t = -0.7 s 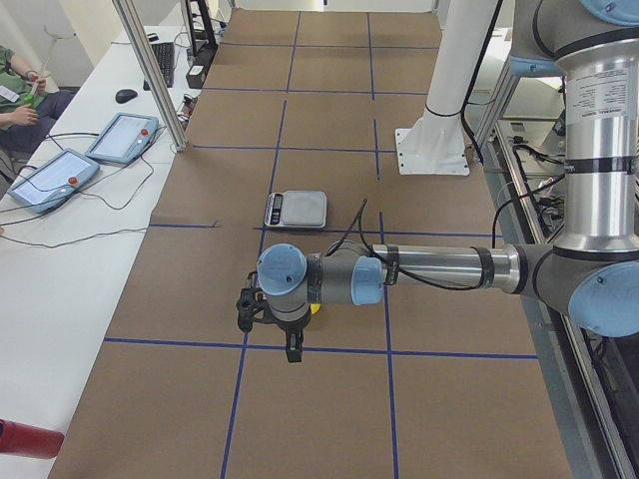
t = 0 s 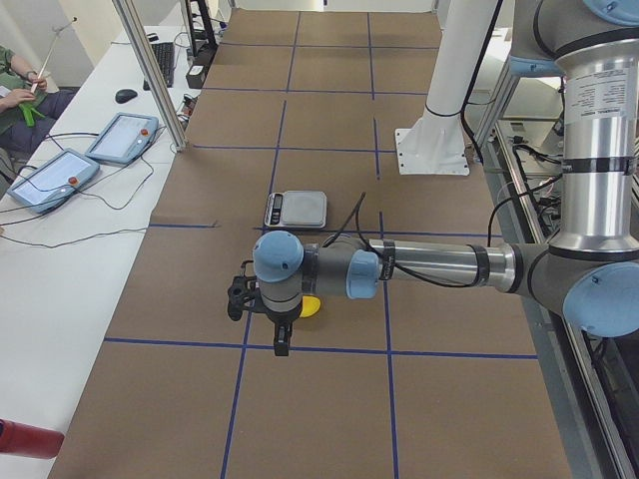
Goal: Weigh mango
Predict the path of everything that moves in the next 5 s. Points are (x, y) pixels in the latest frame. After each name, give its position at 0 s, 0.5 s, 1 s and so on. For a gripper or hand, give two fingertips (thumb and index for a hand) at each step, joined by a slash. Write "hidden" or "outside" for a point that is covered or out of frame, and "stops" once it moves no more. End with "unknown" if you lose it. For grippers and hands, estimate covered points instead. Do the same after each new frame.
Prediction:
yellow mango: (299, 306) (299, 306) (299, 306) (299, 306) (299, 306) (298, 304) (290, 271) (281, 238) (280, 211) (293, 199) (298, 196)
robot gripper: (282, 355)/(284, 336) (284, 333)/(285, 317) (286, 314)/(287, 299) (293, 318)/(294, 302) (299, 322)/(300, 306) (301, 321)/(302, 305) (293, 285)/(294, 271) (286, 250)/(287, 237) (285, 221)/(286, 210) (298, 208)/(298, 197) (298, 204)/(298, 194)
hand on the left: (29, 92)/(35, 97) (36, 101)/(40, 106) (42, 109)/(45, 114) stops
hand on the right: (42, 79)/(44, 85) (45, 88)/(49, 92) (48, 96)/(53, 99) stops

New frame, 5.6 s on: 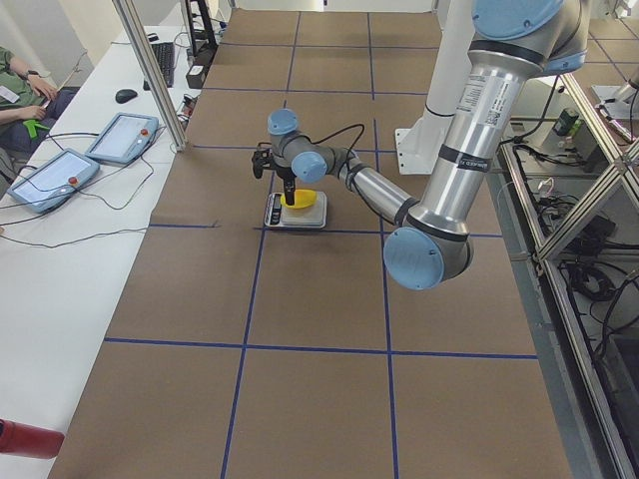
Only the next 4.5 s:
robot gripper: (290, 205)/(291, 194) (258, 218)/(260, 206) (247, 294)/(251, 278) (263, 346)/(266, 329) (271, 363)/(274, 345) (276, 369)/(278, 350) stops

